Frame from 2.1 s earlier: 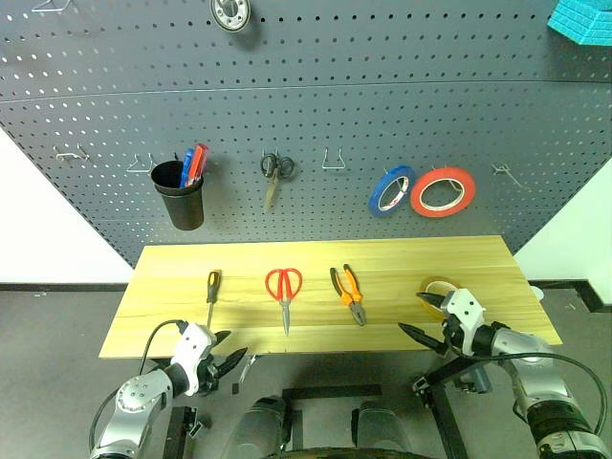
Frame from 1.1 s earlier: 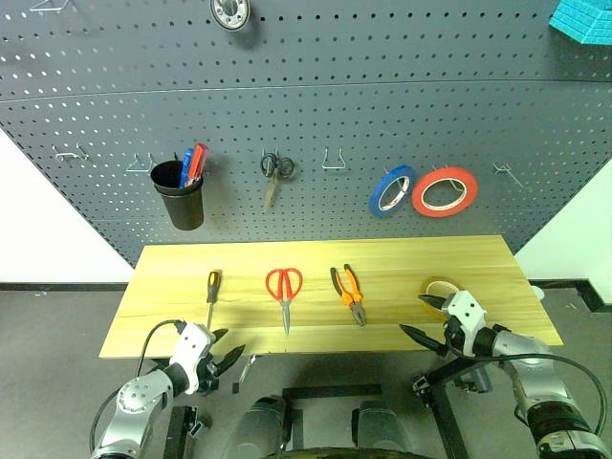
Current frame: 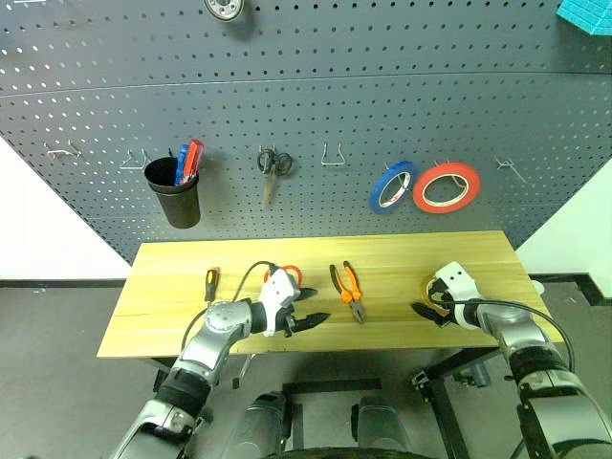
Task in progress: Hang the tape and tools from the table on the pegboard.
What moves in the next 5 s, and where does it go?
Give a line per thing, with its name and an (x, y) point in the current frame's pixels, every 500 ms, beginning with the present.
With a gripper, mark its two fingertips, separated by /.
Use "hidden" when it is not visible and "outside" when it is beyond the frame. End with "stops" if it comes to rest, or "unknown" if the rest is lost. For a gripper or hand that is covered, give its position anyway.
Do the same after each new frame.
yellow tape roll: (443, 292) (437, 290) (445, 289) (482, 270) (514, 187) (494, 176) (486, 177) (476, 176) (466, 175) stops
orange-handled pliers: (348, 292) (344, 292) (345, 292) (346, 292) (341, 291) (338, 290) (336, 290) (334, 290) (332, 290) stops
red-handled scissors: (283, 294) (279, 295) (280, 295) (281, 295) (276, 295) (274, 295) (270, 295) (268, 296) stops
black and orange screwdriver: (209, 299) (206, 302) (206, 302) (208, 302) (202, 305) (199, 307) (196, 309) (194, 310) stops
left gripper: (318, 292)/(331, 315) (334, 294)/(344, 319) (327, 291)/(338, 315) (326, 265)/(341, 287) (366, 221)/(387, 246) (361, 222)/(380, 245) (325, 237)/(344, 257) (282, 254)/(300, 271) (240, 272)/(256, 285) (236, 271)/(251, 285) (231, 271)/(247, 284)
right gripper: (411, 305)/(428, 285) (419, 309)/(425, 289) (436, 305)/(435, 293) (476, 284)/(482, 279) (494, 209)/(500, 204) (479, 197)/(487, 194) (436, 224)/(441, 214) (382, 256)/(383, 238) (328, 288)/(326, 262) (323, 293)/(323, 271) (324, 296)/(323, 278)

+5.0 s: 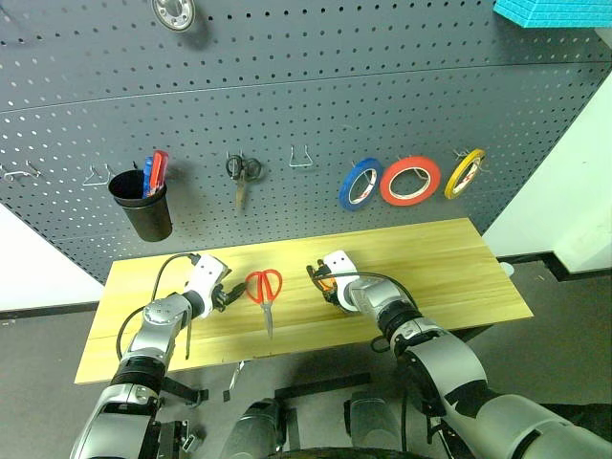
yellow tape roll: (465, 174) (466, 175) (468, 177) (468, 175) (491, 178) (508, 182) (513, 183) (509, 181) stops
orange-handled pliers: (328, 288) (296, 202) (272, 112) (298, 98) (297, 98) (313, 100) (331, 108) (335, 140) (336, 141) (337, 138) (339, 136)
red-handled scissors: (265, 297) (266, 297) (267, 297) (266, 296) (275, 292) (281, 289) (283, 289) (281, 289) (281, 289) (280, 287) (278, 285)
black and orange screwdriver: (190, 312) (191, 311) (192, 310) (192, 309) (202, 298) (207, 294) (209, 292) (206, 294) stops
left gripper: (231, 271)/(247, 284) (202, 233)/(225, 243) (178, 196)/(209, 202) (198, 199)/(230, 204) (188, 212)/(220, 217) (181, 216)/(213, 222) (182, 217)/(214, 222) (185, 215)/(217, 220) (197, 238)/(225, 241) (236, 268)/(264, 271) (268, 292)/(292, 294)
right gripper: (324, 296)/(323, 278) (300, 218)/(307, 200) (279, 136)/(296, 115) (290, 119)/(312, 101) (284, 114)/(310, 107) (300, 117)/(325, 111) (316, 121)/(345, 113) (315, 136)/(360, 116) (322, 154)/(369, 109) (348, 242)/(376, 202) (368, 312)/(381, 276)

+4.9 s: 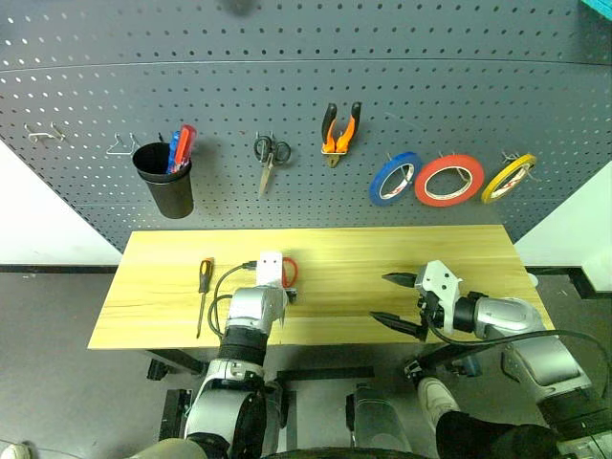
yellow tape roll: (509, 178) (511, 179) (512, 180) (505, 177) (521, 183) (513, 180) (503, 177) (495, 177) (493, 177) (485, 173) (500, 179)
orange-handled pliers: (338, 136) (340, 136) (340, 137) (334, 136) (348, 137) (341, 137) (333, 137) (329, 138) (328, 139) (319, 139) (331, 141)
red-handled scissors: (279, 285) (274, 284) (271, 284) (256, 252) (221, 201) (248, 168) (261, 182) (267, 181) (258, 175) (243, 177) (255, 178)
black and orange screwdriver: (204, 291) (205, 291) (206, 291) (201, 293) (209, 288) (206, 291) (201, 294) (199, 296) (200, 296) (202, 270) (111, 104)
left gripper: (268, 292)/(295, 295) (268, 291)/(283, 293) (268, 291)/(274, 292) (252, 263)/(259, 264) (221, 212)/(232, 216) (242, 178)/(253, 184) (227, 221)/(251, 224) (196, 275)/(221, 279) (195, 285)/(207, 287) (202, 260)/(209, 264) (110, 95)/(123, 98)
right gripper: (369, 313)/(382, 276) (366, 310)/(380, 274) (362, 306)/(378, 271) (358, 291)/(371, 251) (352, 243)/(365, 193) (351, 246)/(363, 197) (350, 262)/(364, 214) (349, 290)/(362, 245) (356, 302)/(369, 258) (361, 267)/(380, 227) (360, 234)/(368, 187)

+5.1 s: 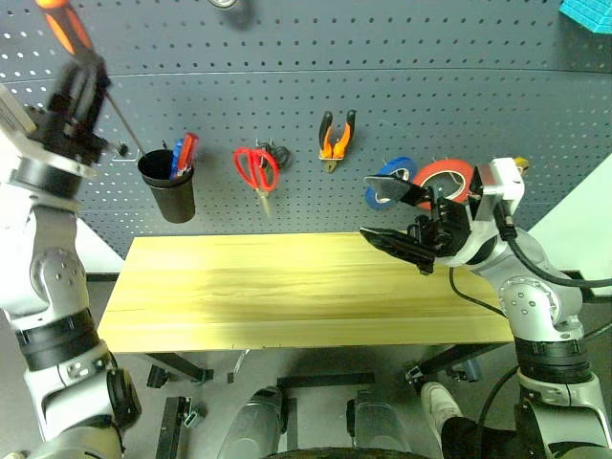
yellow tape roll: (504, 181) (492, 179) (485, 178) (486, 179) (487, 180) (486, 179) (484, 178) (479, 177) stops
orange-handled pliers: (335, 142) (326, 142) (322, 142) (324, 143) (324, 143) (321, 142) stops
red-handled scissors: (258, 178) (253, 177) stops
black and orange screwdriver: (89, 64) (108, 105) (137, 158) (139, 157) (135, 160) (132, 162) (130, 161) (127, 158) (123, 163) (123, 164) (114, 143)
left gripper: (86, 55)/(101, 57) (90, 85)/(116, 85) (113, 128)/(147, 128) (118, 123)/(154, 128) (102, 96)/(149, 128) (118, 123)/(151, 156) (125, 142)/(146, 167) (127, 147)/(137, 154) (125, 146)/(140, 162) (131, 150)/(145, 163) (120, 136)/(131, 142)
right gripper: (360, 229)/(364, 179) (357, 240)/(363, 193) (358, 249)/(366, 203) (357, 258)/(366, 214) (354, 260)/(365, 217) (353, 266)/(364, 222) (353, 266)/(365, 223) (353, 264)/(365, 221) stops

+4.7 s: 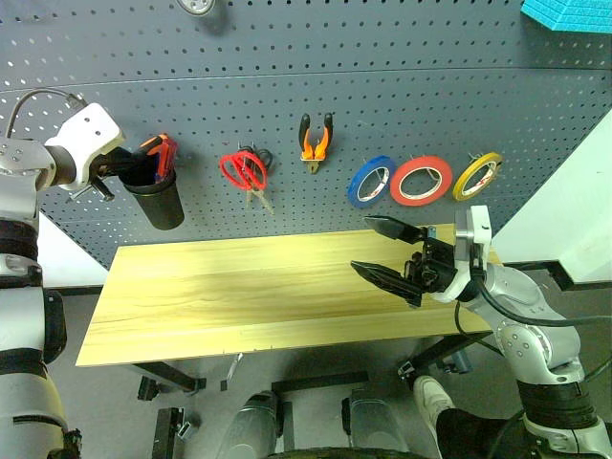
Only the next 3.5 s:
yellow tape roll: (477, 176) (479, 179) (481, 183) (478, 183) (471, 181) (470, 182) (481, 187) (477, 188)
orange-handled pliers: (315, 142) (319, 145) (322, 148) (319, 148) (314, 149) (313, 152) (322, 155) (319, 159)
red-handled scissors: (247, 178) (250, 179) (253, 180) (249, 181) (243, 181) (245, 184) (258, 187) (257, 191)
black and orange screwdriver: (123, 164) (107, 130) (91, 96) (107, 93) (145, 142) (166, 174) (179, 176) (179, 182)
left gripper: (134, 153)/(144, 161) (111, 124)/(122, 130) (88, 96)/(100, 100) (102, 91)/(115, 94) (103, 93)/(130, 96) (139, 184)/(171, 196) (187, 287)/(213, 303) (206, 311)/(230, 324)
right gripper: (350, 262)/(363, 218) (350, 262)/(363, 218) (351, 261)/(363, 218) (353, 262)/(365, 218) (356, 265)/(368, 221) (366, 277)/(379, 237) (403, 312)/(423, 282) (426, 325)/(452, 302)

